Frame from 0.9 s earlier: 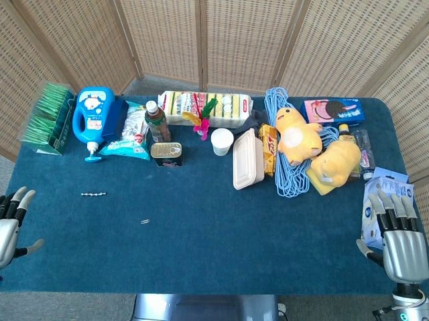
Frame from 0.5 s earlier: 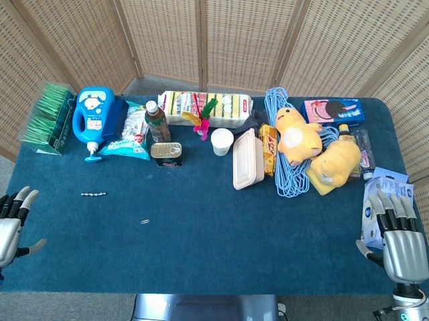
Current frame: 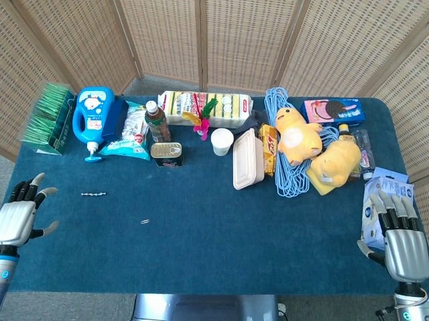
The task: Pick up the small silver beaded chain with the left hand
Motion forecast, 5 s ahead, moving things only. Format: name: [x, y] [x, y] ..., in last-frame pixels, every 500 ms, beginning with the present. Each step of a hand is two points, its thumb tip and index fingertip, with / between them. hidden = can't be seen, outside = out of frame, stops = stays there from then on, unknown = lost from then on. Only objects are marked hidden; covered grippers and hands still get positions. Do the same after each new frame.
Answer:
small silver beaded chain: [94, 194] [94, 194] [94, 194] [94, 194] [94, 194] [94, 194] [94, 194] [94, 194] [93, 194] [97, 195] [115, 205]
left robot hand: [57, 223]/[56, 190] [78, 204]/[79, 186] [89, 198]/[89, 185] [98, 197]/[99, 188] [99, 197]/[99, 191] [101, 197]/[100, 192] [103, 197]/[102, 192] [105, 197]/[104, 193] [103, 196]/[102, 193] [107, 197]/[106, 194] [126, 209]/[123, 205]

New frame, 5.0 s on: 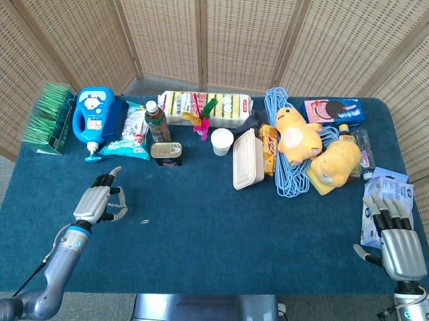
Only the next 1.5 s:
small silver beaded chain: [115, 205] [132, 219] [143, 225] [143, 223]
left robot hand: [126, 209]/[123, 205] [138, 222]/[135, 218] [145, 228]/[142, 224] [144, 225]/[142, 221]

